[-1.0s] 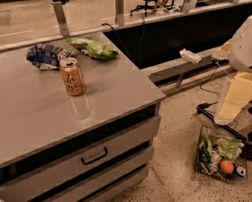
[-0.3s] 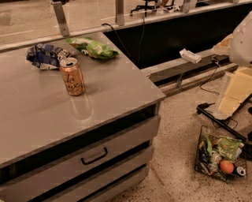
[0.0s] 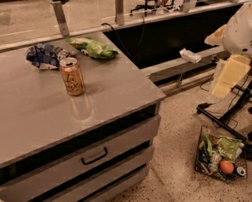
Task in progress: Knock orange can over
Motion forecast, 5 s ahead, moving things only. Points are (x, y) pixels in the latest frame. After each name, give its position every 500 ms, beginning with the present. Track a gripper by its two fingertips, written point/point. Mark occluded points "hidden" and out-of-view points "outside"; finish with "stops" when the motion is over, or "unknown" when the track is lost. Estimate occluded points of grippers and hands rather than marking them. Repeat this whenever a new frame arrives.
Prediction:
robot gripper: (212, 100)/(206, 41) (189, 77)/(188, 26) (161, 65)/(163, 22) (137, 60)/(140, 24) (127, 61)/(130, 27) (111, 61)/(111, 20) (93, 66)/(91, 23) (79, 72)/(76, 30) (73, 78)/(70, 40) (74, 82)/(71, 45) (75, 84)/(71, 48)

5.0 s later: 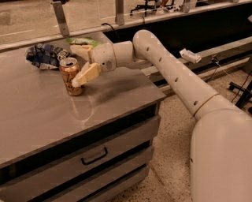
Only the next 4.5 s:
orange soda can: (72, 77) (72, 76) (71, 75) (73, 73) (82, 66) (91, 61) (96, 64) (99, 69) (100, 74) (98, 79)
robot gripper: (75, 84)/(71, 48) (71, 81)/(69, 53) (65, 76)/(68, 60) (67, 74)/(70, 59) (75, 68)/(77, 53) (83, 65)/(84, 49) (88, 69)/(89, 54) (92, 76)/(92, 61) (93, 83)/(92, 67) (91, 88)/(90, 73)

